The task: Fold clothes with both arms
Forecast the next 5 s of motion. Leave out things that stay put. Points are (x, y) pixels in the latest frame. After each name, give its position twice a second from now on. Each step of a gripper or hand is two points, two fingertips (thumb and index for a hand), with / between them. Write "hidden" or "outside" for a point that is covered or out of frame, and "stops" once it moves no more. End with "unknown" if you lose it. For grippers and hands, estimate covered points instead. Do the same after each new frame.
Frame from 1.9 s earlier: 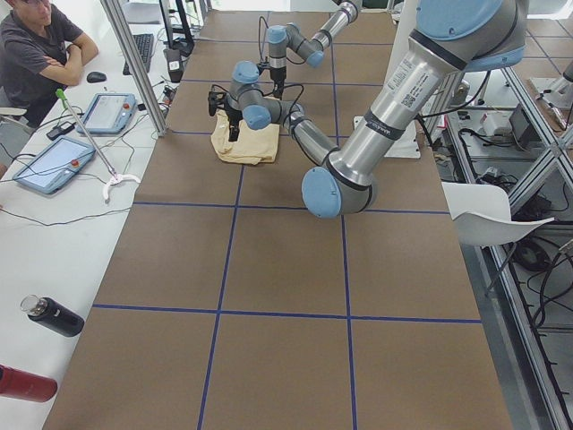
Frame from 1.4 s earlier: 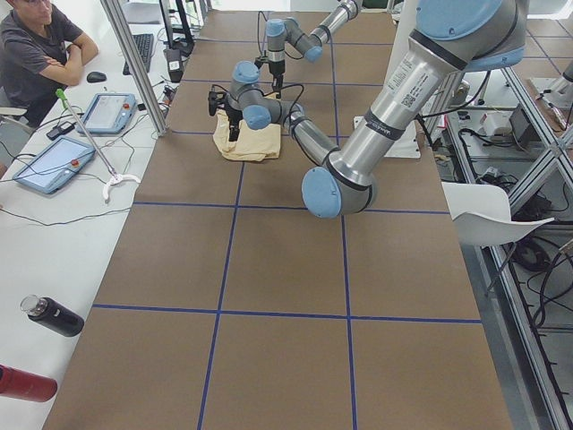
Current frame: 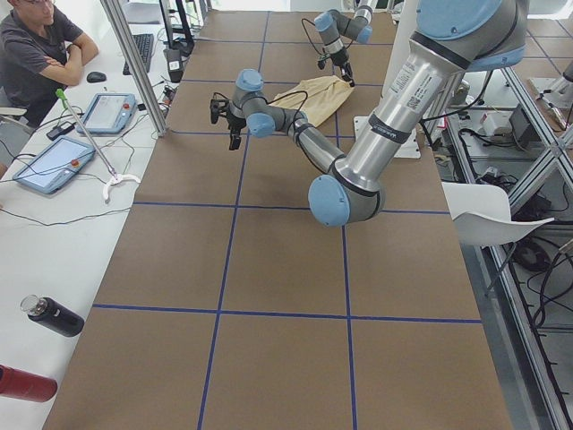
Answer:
pale yellow garment: (312, 102) (324, 102) stops
hand on the right: (67, 49)/(70, 46) (66, 48)/(67, 43) (79, 47)/(82, 45) (94, 47)/(99, 47) (108, 48)/(113, 49) (114, 49)/(119, 50) (117, 50)/(122, 51) stops
robot's left gripper: (231, 149)/(231, 130) (233, 150)/(233, 131) (240, 149)/(240, 130) (277, 134)/(275, 115) (312, 130)/(309, 111) (318, 136)/(314, 119) (317, 134)/(314, 119) (316, 135)/(313, 121) (315, 134)/(313, 122) (315, 133)/(313, 124) (312, 127)/(312, 127)
robot's right gripper: (352, 87)/(352, 86) (370, 91)/(370, 91) (351, 90)/(353, 85) (314, 80)/(318, 75) (291, 72)/(292, 68) (284, 71)/(285, 67) stops

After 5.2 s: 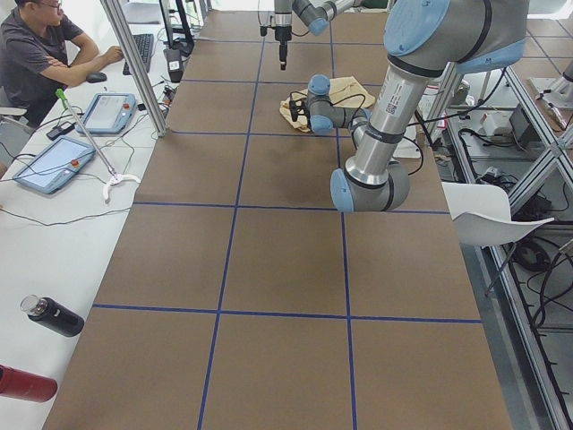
pale yellow garment: (325, 103) (312, 110) (299, 116) (286, 121) (276, 125) (270, 127) (264, 129) stops
robot's left gripper: (307, 126)/(307, 126) (287, 126)/(287, 125) (269, 130)/(269, 129) (247, 132)/(247, 131) (230, 132)/(230, 132) (224, 133)/(223, 132) (220, 132)/(219, 120) (229, 142)/(229, 122) (238, 145)/(238, 124) stops
robot's right gripper: (283, 70)/(284, 66) (282, 69)/(284, 65) (282, 69)/(283, 65) (281, 69)/(283, 65) (281, 69)/(283, 64) (281, 68)/(283, 64) (280, 69)/(281, 65) (279, 83)/(278, 75) (285, 104)/(283, 93) (294, 118)/(291, 105) (304, 123)/(301, 111)

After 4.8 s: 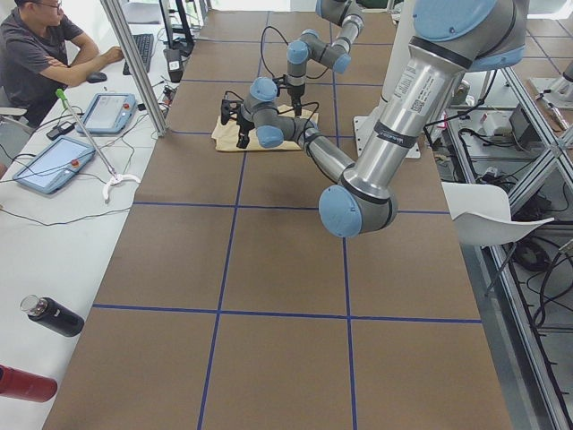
robot's right gripper: (299, 120)/(296, 108) (307, 123)/(304, 111) (307, 121)/(304, 109) (306, 114)/(303, 102) (307, 111)/(303, 99) (305, 116)/(300, 105) (302, 117)/(298, 111) (299, 115)/(297, 111) (299, 114)/(297, 111) (298, 112)/(298, 112) (301, 106)/(301, 106)

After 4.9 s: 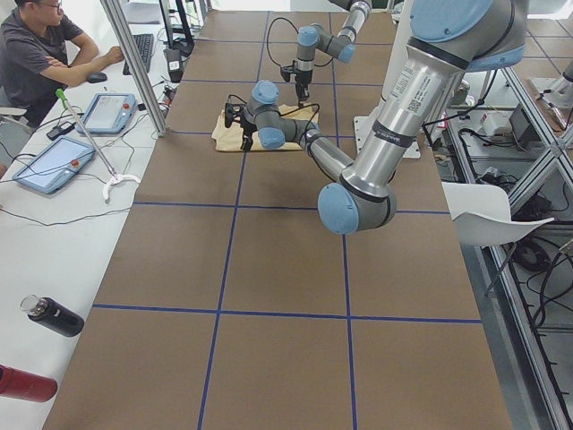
robot's left gripper: (242, 148)/(242, 128) (243, 148)/(243, 128) (243, 148)/(243, 128) (243, 147)/(243, 127) (242, 148)/(242, 128) (242, 148)/(242, 128) (241, 148)/(242, 128) (241, 148)/(242, 128) (242, 147)/(242, 127) (244, 141)/(243, 121) (249, 135)/(248, 114)
robot's right gripper: (300, 108)/(300, 108) (304, 105)/(304, 105) (303, 108)/(301, 102) (286, 108)/(282, 97) (268, 108)/(264, 96) (260, 116)/(255, 103) (257, 115)/(253, 102) (253, 109)/(249, 96) (251, 101)/(247, 90) (254, 99)/(249, 89) (253, 104)/(249, 94)

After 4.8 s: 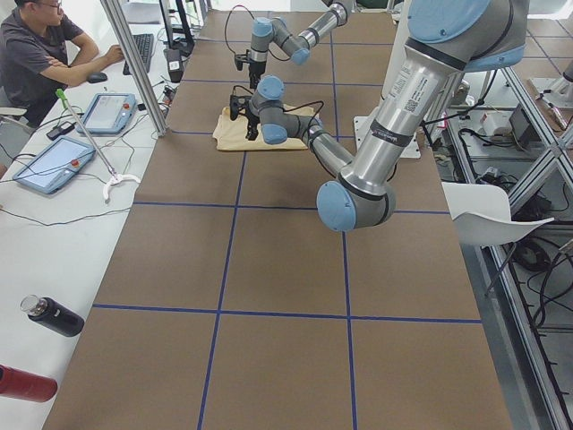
robot's left gripper: (248, 137)/(247, 116) (249, 132)/(249, 111) (249, 128)/(249, 107) (249, 127)/(250, 105) (249, 128)/(250, 107) (268, 123)/(266, 102) (300, 126)/(295, 106) (309, 137)/(303, 118) (311, 148)/(305, 130) (314, 147)/(308, 132) (313, 147)/(309, 134)
robot's right gripper: (256, 100)/(252, 90) (243, 111)/(240, 100) (235, 114)/(233, 102) (234, 110)/(231, 97) (231, 104)/(228, 92) (242, 98)/(240, 88) (261, 90)/(261, 82) (276, 88)/(276, 80) (283, 88)/(282, 80) stops

